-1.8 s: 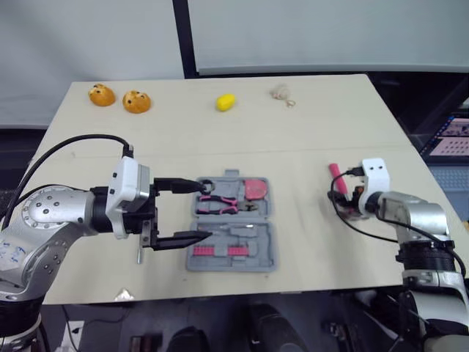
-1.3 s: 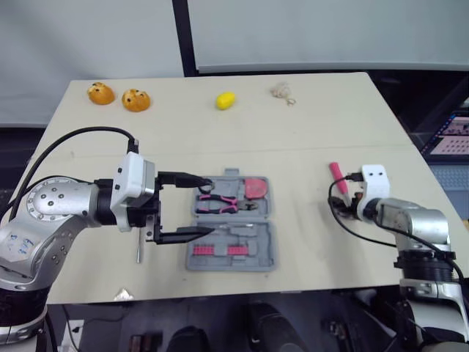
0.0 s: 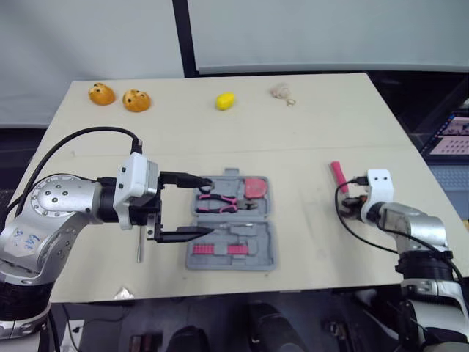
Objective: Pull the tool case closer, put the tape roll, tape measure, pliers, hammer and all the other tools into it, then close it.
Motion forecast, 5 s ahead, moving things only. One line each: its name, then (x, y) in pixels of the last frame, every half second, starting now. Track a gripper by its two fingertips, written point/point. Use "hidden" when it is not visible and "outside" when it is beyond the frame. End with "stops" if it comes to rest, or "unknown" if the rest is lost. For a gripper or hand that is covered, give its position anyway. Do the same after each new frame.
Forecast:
pink-handled hammer: (343, 188) (298, 210) (253, 232) (231, 238) (226, 236) (221, 236) (218, 236) (218, 236) (222, 237) (226, 241) (224, 244)
pink-handled screwdriver: (141, 224) (139, 224) (137, 224) (135, 224) (132, 226) (129, 227) (129, 227) (130, 227) (136, 227) (142, 227) (141, 227)
grey tool case: (232, 223) (230, 223) (229, 222) (227, 222) (224, 222) (222, 222) (221, 222) (222, 221) (225, 224) (229, 227) (228, 230)
left gripper: (213, 182)/(215, 230) (191, 205)/(190, 249) (168, 228)/(165, 269) (156, 236)/(153, 275) (153, 233)/(151, 270) (153, 230)/(152, 267) (158, 224)/(158, 260) (163, 218)/(163, 254) (165, 215)/(165, 250) (167, 211)/(168, 246) (169, 210)/(170, 246)
right gripper: (342, 202)/(352, 199) (304, 219)/(310, 215) (266, 237)/(268, 230) (247, 241)/(247, 233) (241, 239)/(241, 231) (236, 240)/(236, 232) (221, 238)/(219, 218) (214, 235)/(213, 222) (219, 233)/(220, 230) (223, 234)/(224, 231) (215, 237)/(215, 234)

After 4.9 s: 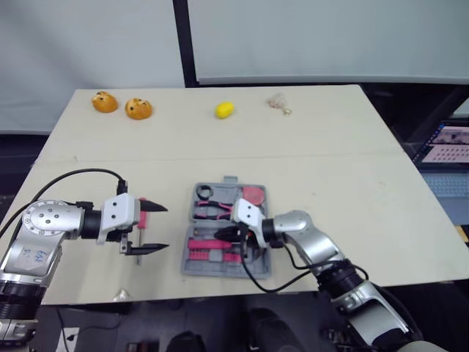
pink-handled hammer: (224, 244) (224, 245) (225, 246) (226, 247) (229, 248) (231, 249) (233, 248) (234, 247) stops
pink-handled screwdriver: (141, 227) (141, 227) (141, 227) (142, 227) (146, 226) (149, 225) (147, 223) (147, 222) (147, 222) (148, 222) (150, 220)
grey tool case: (228, 230) (228, 231) (229, 231) (230, 232) (233, 234) (236, 235) (237, 233) (237, 232) stops
left gripper: (169, 210)/(170, 246) (170, 210)/(171, 245) (171, 210)/(172, 245) (172, 210)/(172, 244) (173, 209)/(173, 244) (175, 210)/(175, 245) (137, 220)/(155, 244) (27, 257)/(63, 262) (45, 236)/(81, 241) (93, 221)/(126, 222) (121, 218)/(148, 216)
right gripper: (214, 236)/(215, 233) (217, 238)/(218, 236) (221, 241)/(222, 238) (224, 243)/(225, 240) (227, 245)/(228, 242) (230, 246)/(230, 243) (292, 233)/(294, 220) (382, 232)/(397, 211) (371, 218)/(387, 192) (326, 222)/(337, 190) (301, 233)/(307, 198)

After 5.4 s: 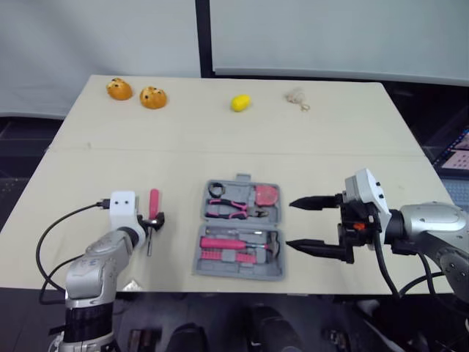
pink-handled screwdriver: (152, 219) (155, 216) (155, 241) (155, 240) (154, 239) (150, 240) (141, 240) (123, 258) (123, 261) (138, 244) (144, 237)
left gripper: (139, 217)/(162, 213) (149, 213)/(159, 213) (151, 237)/(161, 237) (146, 233)/(143, 248) (141, 230)/(125, 258) (150, 225)/(127, 244) (148, 225)/(132, 231) (127, 249)/(121, 258) (127, 254)/(126, 265) (142, 236)/(144, 247) (131, 230)/(146, 241)
right gripper: (285, 243)/(289, 205) (284, 243)/(287, 204) (284, 249)/(287, 209) (285, 258)/(285, 217) (286, 268)/(283, 225) (284, 275)/(284, 231) (281, 277)/(283, 231) (276, 273)/(274, 228) (272, 271)/(267, 226) (268, 270)/(264, 226) (268, 270)/(264, 227)

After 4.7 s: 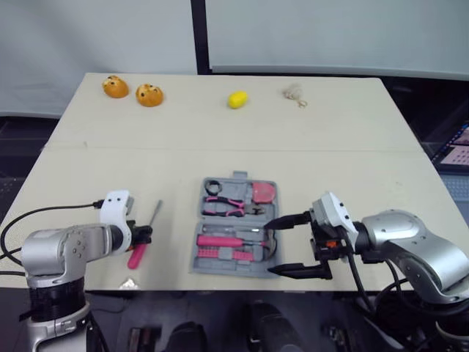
pink-handled screwdriver: (144, 238) (144, 237) (147, 234) (148, 232) (151, 230) (192, 236) (225, 251) (237, 261) (238, 264) stops
left gripper: (149, 229)/(152, 239) (119, 231)/(142, 242) (121, 230)/(143, 248) (135, 227)/(150, 240) (145, 227)/(153, 236) (185, 232)/(187, 243) (217, 245)/(218, 257) (230, 255)/(230, 266) (228, 249)/(226, 269) (219, 237)/(215, 274) (229, 248)/(227, 267)
right gripper: (267, 269)/(263, 227) (269, 270)/(265, 227) (268, 270)/(264, 227) (268, 272)/(264, 229) (269, 274)/(266, 231) (297, 282)/(293, 240) (318, 286)/(315, 245) (322, 285)/(320, 245) (317, 283)/(316, 244) (311, 282)/(310, 243) (309, 282)/(307, 242)

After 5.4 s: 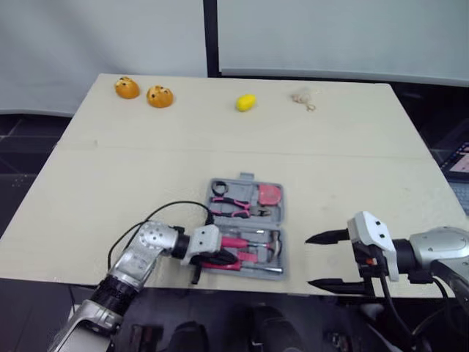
pink-handled hammer: (240, 243) (237, 247) (236, 246) (235, 245) (236, 245) (235, 249) (236, 257) stops
pink-handled screwdriver: (237, 265) (235, 270) (233, 269) (233, 268) (234, 268) (234, 273) (234, 281) stops
grey tool case: (243, 229) (240, 233) (239, 232) (238, 231) (239, 231) (238, 234) (239, 242) stops
left gripper: (237, 257)/(237, 261) (223, 256)/(222, 265) (177, 221)/(179, 248) (188, 217)/(190, 229) (199, 221)/(199, 223) (204, 225)/(205, 227) (204, 232)/(204, 234) (196, 238)/(196, 241) (216, 262)/(216, 264) (221, 267)/(221, 270) (221, 266)/(221, 269)
right gripper: (307, 282)/(304, 241) (302, 273)/(300, 234) (292, 238)/(296, 212) (285, 235)/(286, 223) (278, 230)/(278, 228) (273, 230)/(273, 227) (273, 236)/(274, 234) (283, 233)/(283, 230) (275, 229)/(286, 217) (267, 219)/(272, 209) (261, 208)/(255, 202)

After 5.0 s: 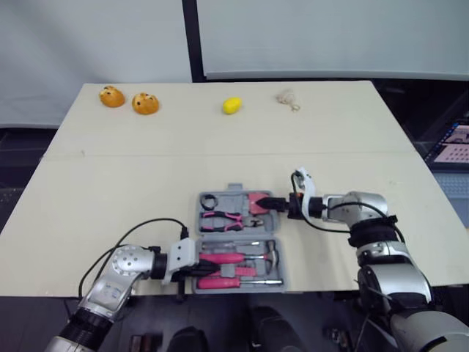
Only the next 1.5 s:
grey tool case: (238, 243) (236, 240) (233, 247) (232, 258)
left gripper: (221, 266)/(221, 269) (219, 266)/(219, 269) (207, 268)/(207, 271) (189, 269)/(189, 273)
right gripper: (261, 208)/(255, 202) (260, 207)/(255, 203) (261, 215)/(256, 207) (265, 230)/(259, 215)

